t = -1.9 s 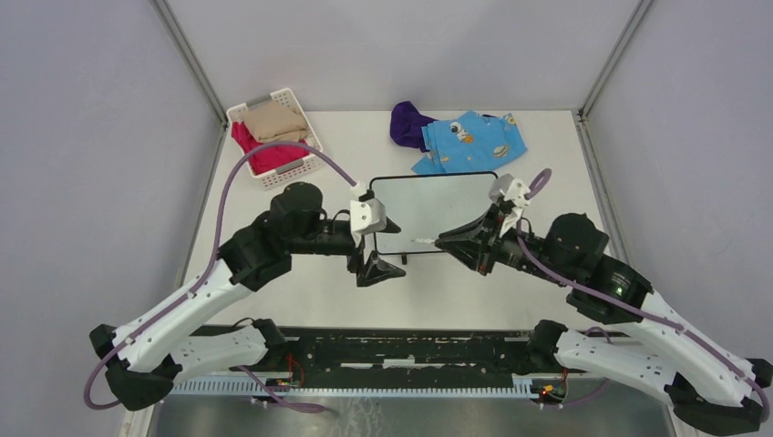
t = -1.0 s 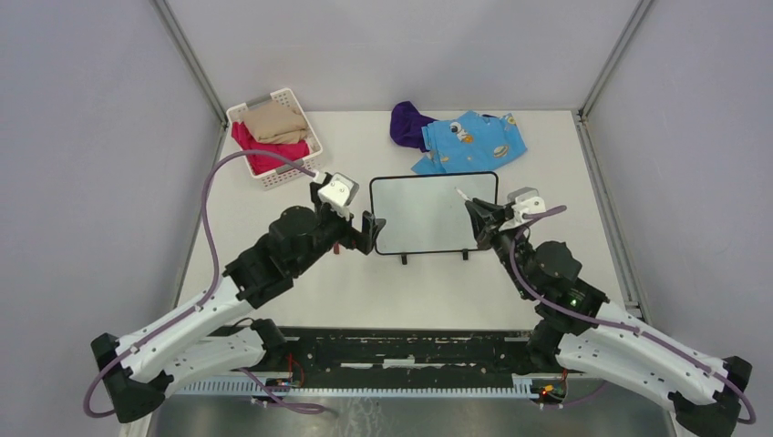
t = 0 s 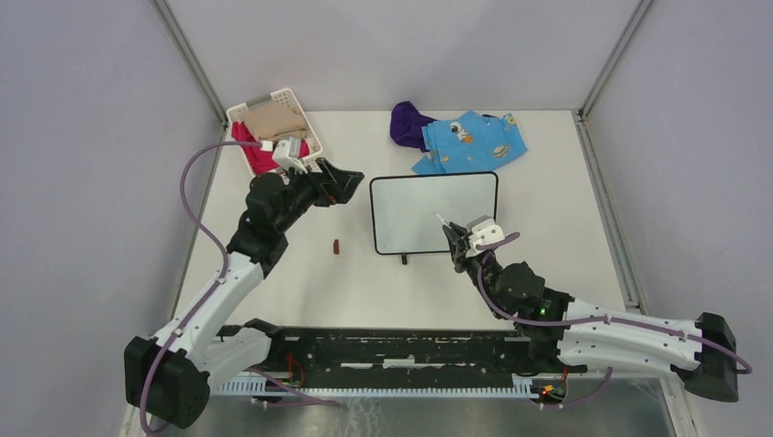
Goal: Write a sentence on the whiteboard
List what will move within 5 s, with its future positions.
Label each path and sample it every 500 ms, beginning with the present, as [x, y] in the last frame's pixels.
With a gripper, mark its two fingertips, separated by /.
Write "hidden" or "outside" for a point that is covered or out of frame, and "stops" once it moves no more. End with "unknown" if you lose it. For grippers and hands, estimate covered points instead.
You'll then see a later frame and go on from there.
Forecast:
white marker pen: [448, 228] [446, 233] [444, 237] [445, 238] [446, 238] [447, 239] [448, 237] [444, 238] [439, 239] [434, 237] [432, 237]
robot's left gripper: [337, 175]/[362, 174] [352, 189]/[376, 188] [368, 202]/[386, 209] [345, 181]/[369, 189] [277, 156]/[313, 148] [298, 158]/[330, 156] [315, 173]/[339, 176] [337, 196]/[354, 198] [369, 211]/[371, 211] [369, 210]/[372, 213] [374, 214]/[380, 221]
robot's right gripper: [444, 225]/[447, 223] [444, 231]/[448, 229] [438, 235]/[441, 233] [438, 237]/[442, 235] [441, 237]/[444, 235] [442, 238]/[445, 235] [445, 235]/[448, 233] [441, 235]/[444, 232] [435, 236]/[438, 233] [430, 235]/[432, 232] [427, 235]/[430, 232]

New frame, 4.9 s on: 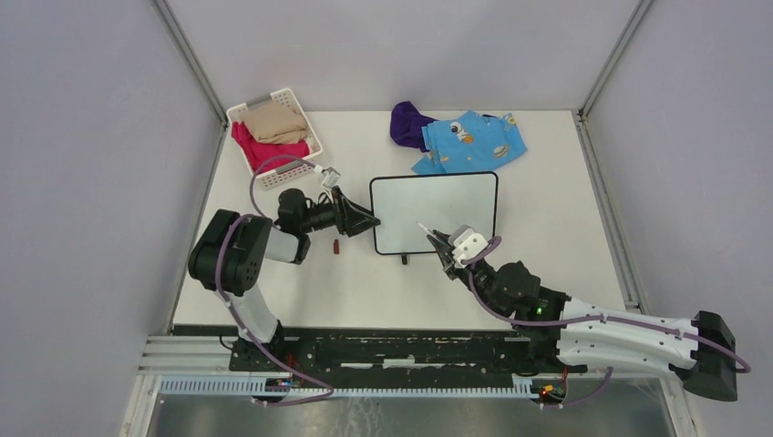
white marker pen: [432, 237] [429, 238] [424, 237] [423, 238] [423, 238] [419, 239] [413, 233] [408, 225] [402, 217] [400, 214] [396, 214]
robot's left gripper: [374, 214]/[380, 221] [379, 221]/[382, 225] [382, 223]/[384, 227] [383, 229]/[384, 231] stops
robot's right gripper: [428, 235]/[430, 232] [424, 235]/[426, 233] [419, 235]/[422, 232] [417, 236]/[420, 234] [418, 236]/[421, 233] [421, 223]/[425, 221] [412, 205]/[415, 204] [406, 206]/[409, 204] [406, 205]/[409, 203] [405, 201]/[408, 200] [400, 203]/[403, 201]

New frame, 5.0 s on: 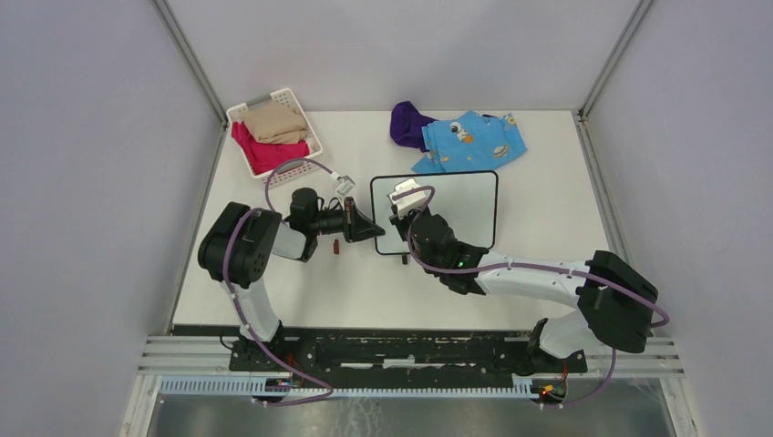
white marker pen: [396, 214] [402, 217] [403, 219] [401, 221] [409, 218] [414, 214] [414, 214] [415, 218] [416, 217] [418, 215] [422, 214]
robot's right gripper: [400, 203]/[403, 201] [406, 207]/[409, 205] [408, 209]/[411, 208] [401, 214]/[404, 212] [404, 210]/[407, 208] [412, 203]/[416, 202] [414, 203]/[417, 202] [414, 209]/[417, 208] [415, 211]/[418, 209] [415, 206]/[418, 205] [420, 203]/[423, 201]

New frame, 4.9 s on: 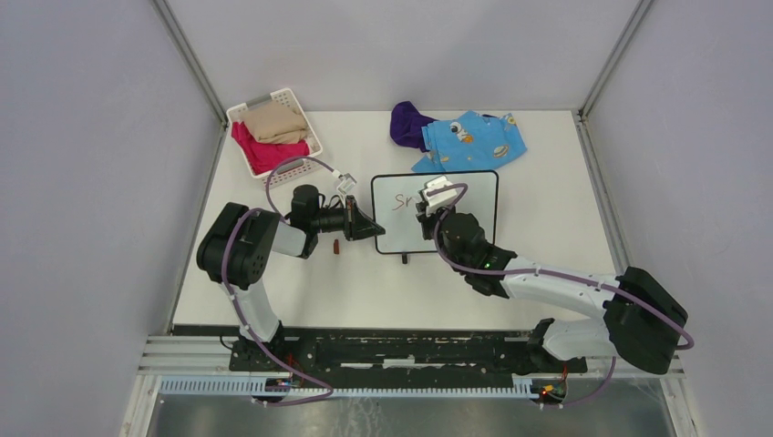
white marker pen: [422, 214] [425, 218] [425, 217] [424, 214] [430, 213] [432, 217] [436, 212] stops
robot's right gripper: [419, 202]/[423, 201] [423, 210]/[426, 209] [423, 209]/[427, 208] [423, 203]/[426, 201] [427, 202]/[430, 200] [430, 208]/[433, 207] [435, 204]/[438, 203] [432, 197]/[435, 196] [432, 197]/[435, 195] [433, 200]/[437, 199] [435, 204]/[438, 203]

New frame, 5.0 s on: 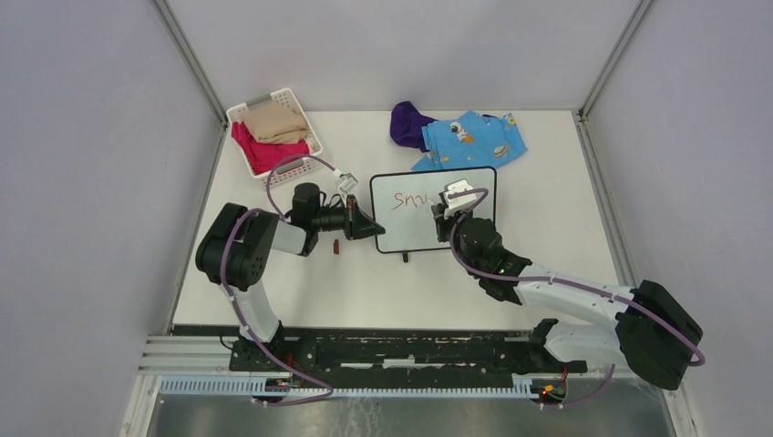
white marker pen: [438, 210] [443, 208] [444, 202] [445, 203] [446, 205] [451, 211] stops
robot's right gripper: [435, 205]/[438, 203] [440, 202]/[443, 201] [439, 196]/[442, 194] [441, 189]/[444, 188] [442, 196]/[445, 195] [446, 206]/[449, 205] stops

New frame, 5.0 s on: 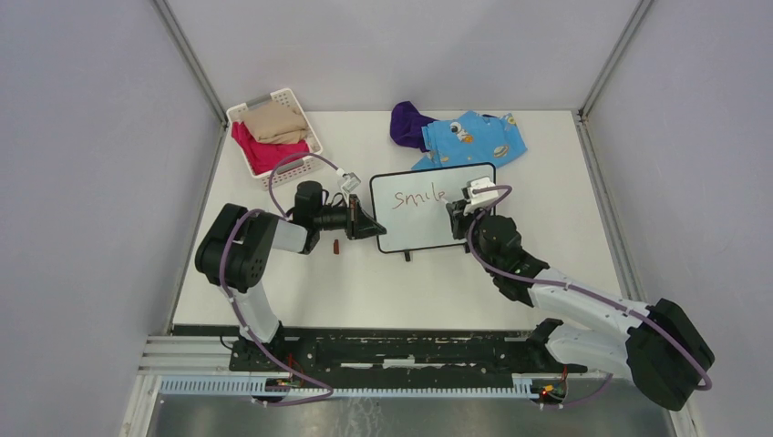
white marker pen: [455, 208] [466, 208] [453, 207] [440, 205] [441, 202] [440, 199] [440, 199] [450, 193] [472, 205] stops
robot's right gripper: [450, 203]/[453, 202] [462, 202]/[466, 202] [445, 204]/[448, 203] [433, 196]/[436, 195] [435, 195]/[438, 194] [434, 193]/[437, 192] [435, 192]/[438, 191] [439, 186]/[442, 185] [473, 205]/[476, 205] [469, 205]/[472, 205] [465, 206]/[468, 205]

